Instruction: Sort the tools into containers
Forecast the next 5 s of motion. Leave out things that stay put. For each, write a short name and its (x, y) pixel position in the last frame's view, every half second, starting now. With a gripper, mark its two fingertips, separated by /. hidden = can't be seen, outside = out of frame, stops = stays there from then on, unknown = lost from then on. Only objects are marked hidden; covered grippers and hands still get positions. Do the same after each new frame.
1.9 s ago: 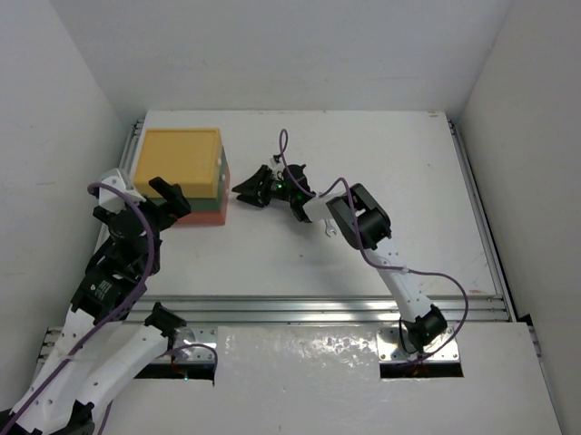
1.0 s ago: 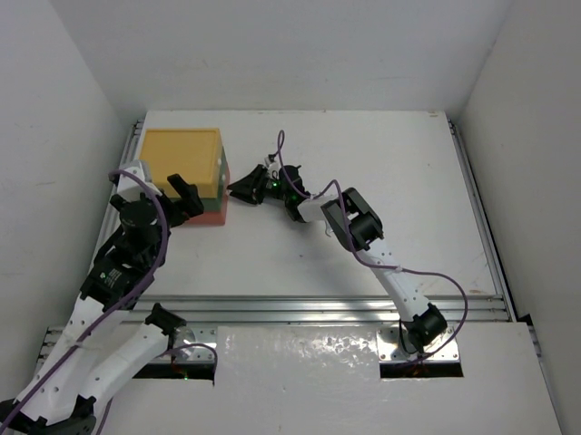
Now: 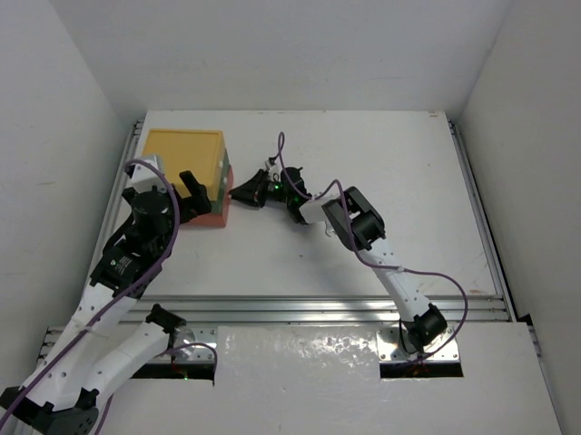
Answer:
red drawer: (201, 196) (225, 197) stops
silver wrench: hidden (339, 216) (339, 216) (339, 216) (337, 216) (343, 214) (330, 195) (307, 186) (273, 172) (237, 186) (246, 202)
robot's left gripper: (166, 197)/(201, 187) (168, 197)/(203, 187) (168, 197)/(203, 187) (171, 196)/(206, 188) (175, 197)/(209, 190) (214, 202)/(242, 196) (291, 203)/(309, 197) (304, 194)/(305, 194) (267, 148)/(267, 148) (227, 162)/(244, 162) (227, 155)/(256, 153)
robot's right gripper: (231, 193)/(232, 195) (258, 194)/(258, 196) (271, 178)/(284, 185) (328, 212)/(339, 210) (337, 217)/(340, 216) (343, 215)/(343, 215) (316, 214)/(316, 214) (300, 210)/(300, 210) (310, 211)/(335, 203) (325, 220)/(351, 215) (315, 211)/(333, 207)

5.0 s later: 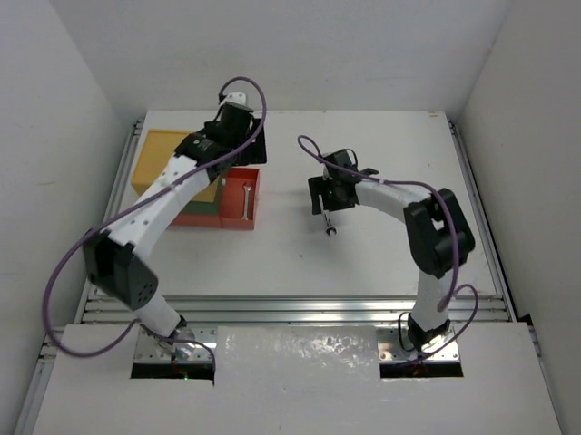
red drawer: (227, 198) (227, 198) (227, 198) (227, 198) (227, 198) (227, 198) (227, 198) (227, 198) (218, 198) (204, 198) (195, 198)
silver wrench: (325, 214) (322, 213) (313, 216) (291, 197) (272, 173) (246, 176) hidden hidden (233, 198) hidden hidden
robot's left gripper: (228, 156)/(256, 154) (209, 170)/(241, 165) (255, 206)/(275, 201) (290, 200)/(298, 198) (293, 161)/(293, 161) (236, 156)/(237, 156) (262, 159)/(263, 159) (271, 203)/(271, 203) (249, 187)/(249, 187) (237, 185)/(237, 185) (227, 185)/(227, 185)
robot's right gripper: (314, 211)/(334, 208) (322, 209)/(322, 209) (314, 212)/(314, 212) (297, 218)/(297, 218) (292, 214)/(315, 203) (321, 217)/(347, 210) (322, 218)/(347, 211) (323, 221)/(349, 214) (322, 225)/(348, 218) stops

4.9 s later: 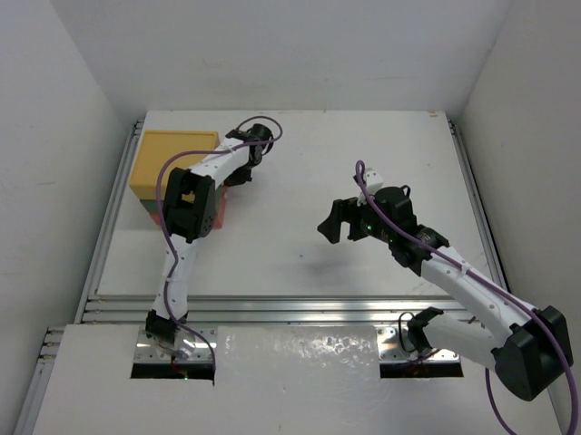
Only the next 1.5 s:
robot's left gripper: (227, 185)/(227, 185) (237, 187)/(245, 189) (218, 163)/(252, 159) (152, 214)/(187, 200)
robot's right gripper: (319, 227)/(344, 219) (320, 228)/(346, 221) (360, 218)/(393, 214) (385, 237)/(421, 233)

